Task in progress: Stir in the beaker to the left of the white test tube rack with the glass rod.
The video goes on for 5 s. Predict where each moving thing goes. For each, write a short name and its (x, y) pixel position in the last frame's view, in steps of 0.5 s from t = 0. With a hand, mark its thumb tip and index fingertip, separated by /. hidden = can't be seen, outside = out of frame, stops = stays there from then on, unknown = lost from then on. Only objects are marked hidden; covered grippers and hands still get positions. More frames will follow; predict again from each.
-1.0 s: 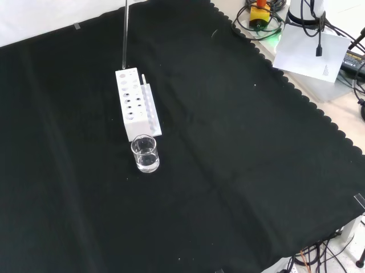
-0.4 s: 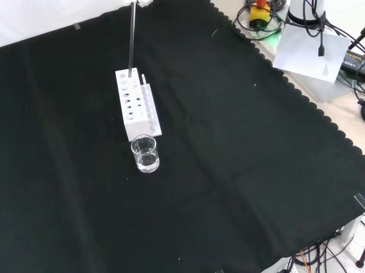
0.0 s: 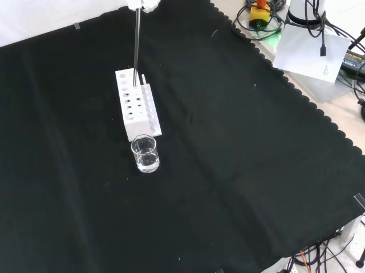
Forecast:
glass rod: (137, 36) (144, 61) (164, 91) (157, 93) (147, 93) (145, 96) (144, 105) (145, 117) (146, 125) stops
white five-fingered robot hand: (143, 6)/(135, 6) (149, 31)/(141, 33) (168, 60)/(161, 65) (161, 63)/(154, 68) (149, 65)/(143, 71) (147, 67)/(141, 72) (147, 80)/(141, 85) (147, 96)/(141, 102) (147, 106)/(142, 112) stops

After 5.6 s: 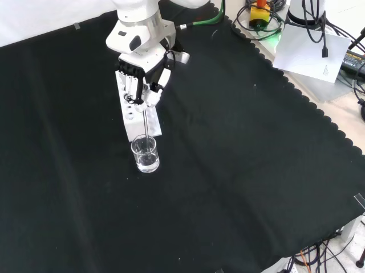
glass rod: (145, 121) (140, 121) (134, 121) (143, 117) (151, 122) (134, 123) (129, 113) (140, 117) (141, 123) (135, 114) (144, 105)
white five-fingered robot hand: (148, 102)/(141, 108) (141, 101)/(135, 107) (135, 100)/(129, 105) (144, 96)/(138, 102) (155, 102)/(148, 107) (136, 104)/(129, 110) (127, 90)/(120, 95) (142, 95)/(135, 101) (144, 102)/(137, 107) (138, 92)/(131, 97) (147, 80)/(140, 85)

